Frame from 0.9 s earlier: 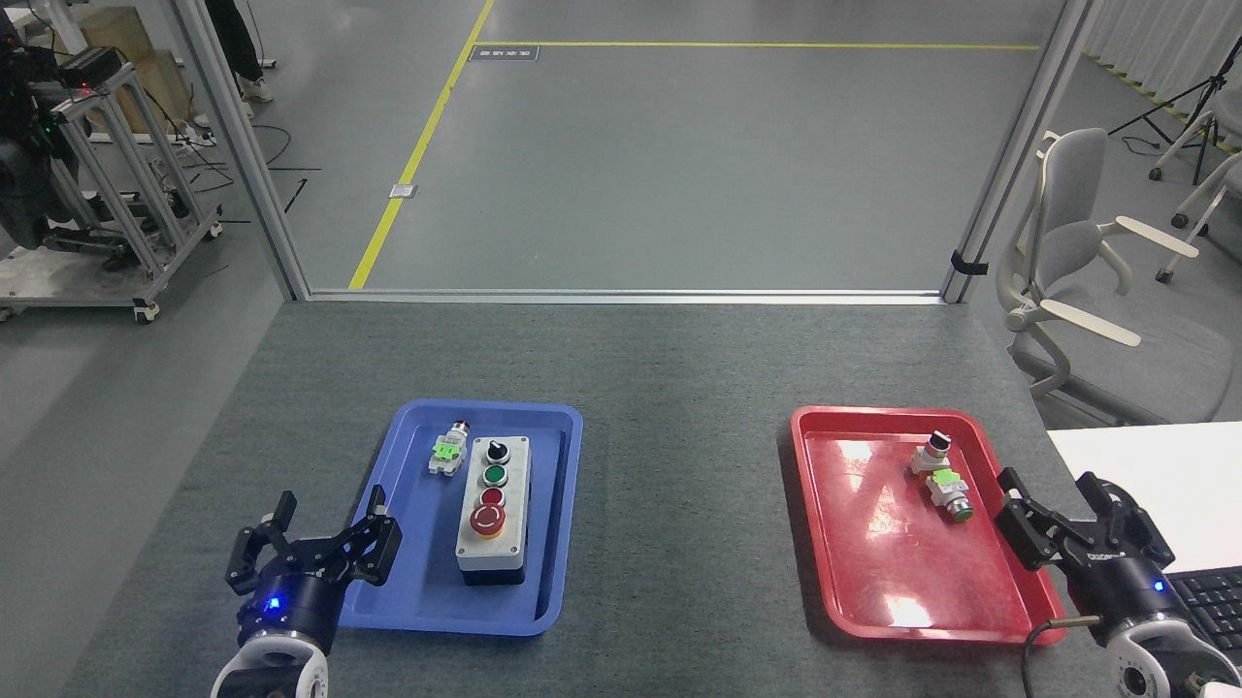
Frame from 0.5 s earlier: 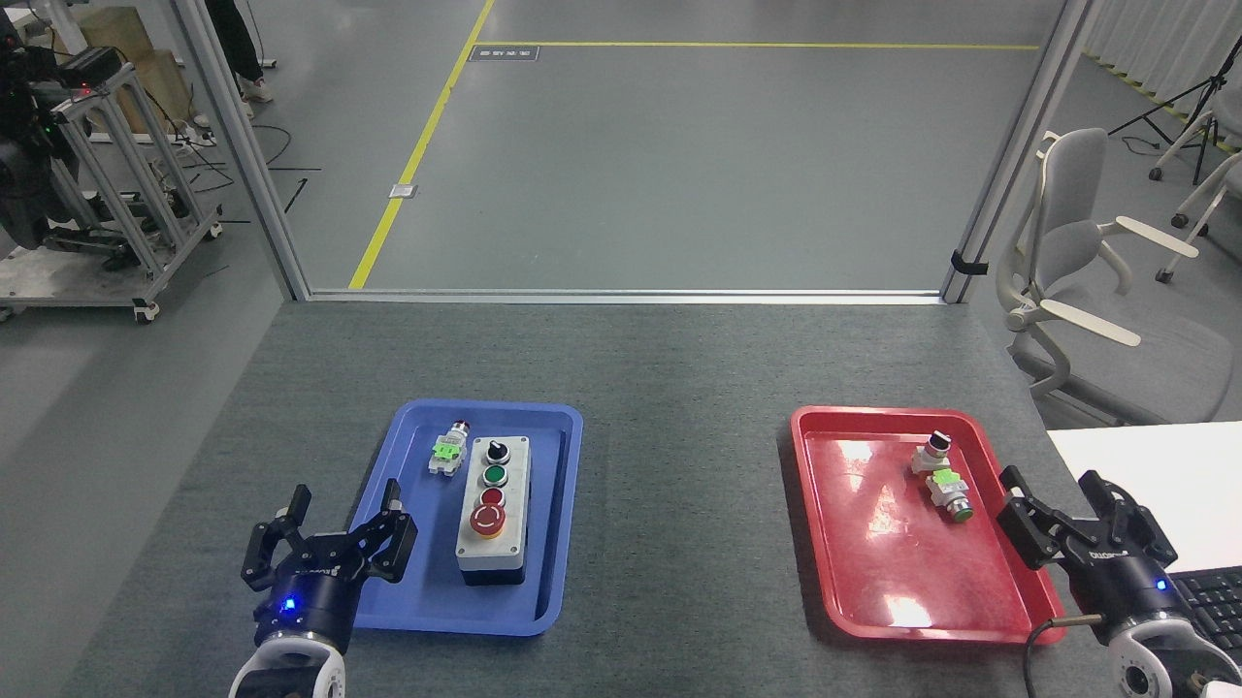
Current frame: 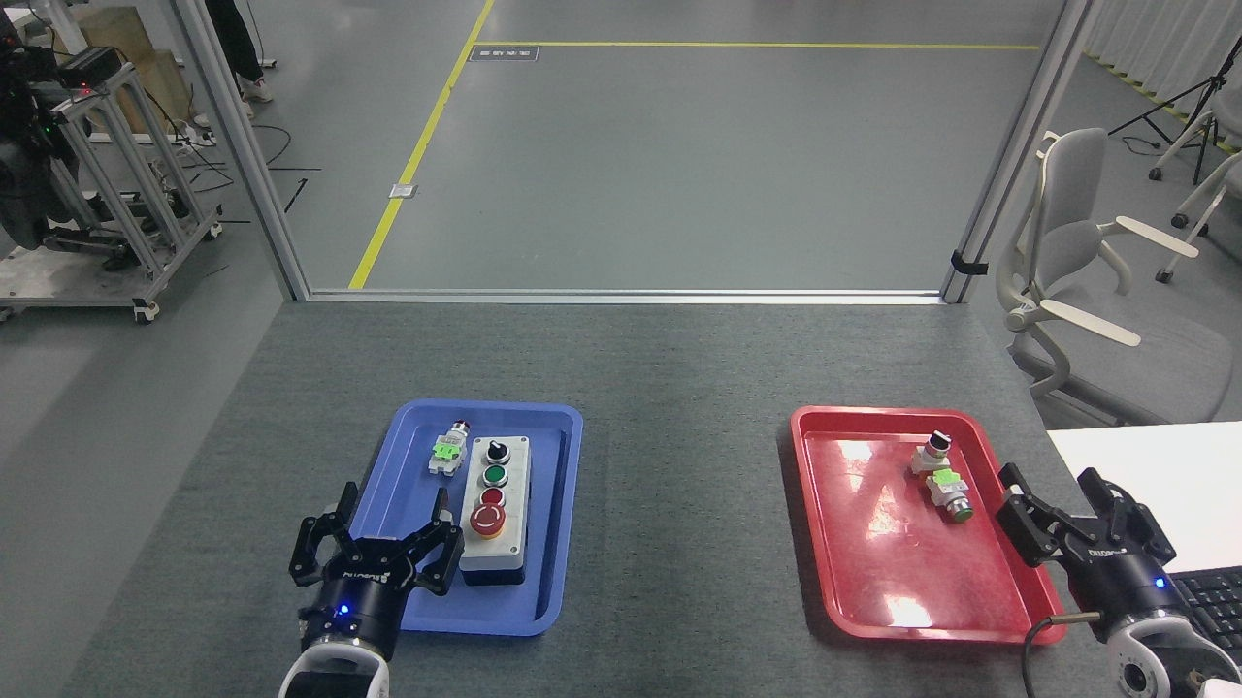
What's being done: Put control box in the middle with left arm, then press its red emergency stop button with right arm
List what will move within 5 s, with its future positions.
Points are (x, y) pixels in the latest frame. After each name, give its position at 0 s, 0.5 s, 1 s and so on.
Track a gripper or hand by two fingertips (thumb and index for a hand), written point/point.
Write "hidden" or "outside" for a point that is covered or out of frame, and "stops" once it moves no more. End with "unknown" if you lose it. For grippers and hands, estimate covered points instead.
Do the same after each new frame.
grey control box with buttons: (493, 508) (493, 508) (493, 508) (495, 508) (502, 495) (602, 496) (660, 509) (653, 519) (673, 532) (690, 531) (686, 529)
left robot hand: (443, 491)/(351, 485) (492, 531)/(405, 514) (523, 537)/(438, 525) (537, 550)/(454, 546) (538, 538)/(462, 536) (630, 534)/(555, 502) (687, 548)/(610, 504) (680, 568)/(599, 541) (698, 587)/(618, 560) stops
robot's left gripper: (351, 484)/(435, 487) (405, 514)/(485, 523) (440, 523)/(516, 531) (461, 538)/(530, 543) (490, 523)/(506, 524) (587, 482)/(587, 482) (656, 498)/(656, 498) (632, 524)/(632, 524) (660, 556)/(660, 556) (677, 552)/(677, 552) (630, 546)/(700, 573)

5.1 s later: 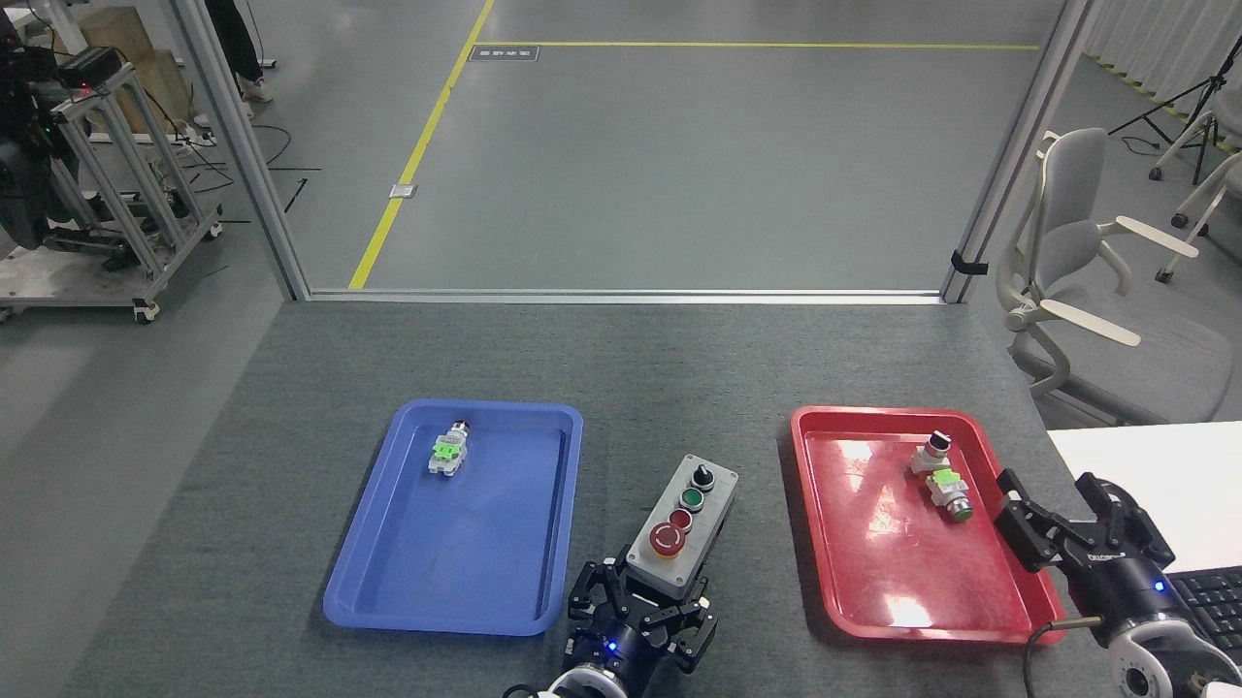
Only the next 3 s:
left robot hand: (702, 591)/(621, 556) (666, 576)/(579, 539) (491, 504)/(401, 492) (385, 471)/(300, 464) (363, 469)/(277, 466) (361, 471)/(276, 471) (361, 479)/(276, 479)
right robot hand: (1005, 471)/(1085, 475) (1013, 460)/(1079, 462) (834, 518)/(824, 441) (724, 581)/(691, 498) (687, 606)/(656, 531) (692, 590)/(665, 520) (864, 388)/(928, 380)
robot's left gripper: (630, 545)/(700, 571) (582, 537)/(658, 559) (399, 492)/(481, 499) (287, 464)/(365, 466) (280, 467)/(357, 467) (279, 470)/(356, 470) (278, 478)/(355, 477)
robot's right gripper: (1079, 471)/(1005, 471) (1059, 455)/(1019, 456) (822, 438)/(822, 438) (678, 508)/(678, 508) (654, 540)/(654, 540) (696, 507)/(645, 549) (929, 382)/(865, 390)

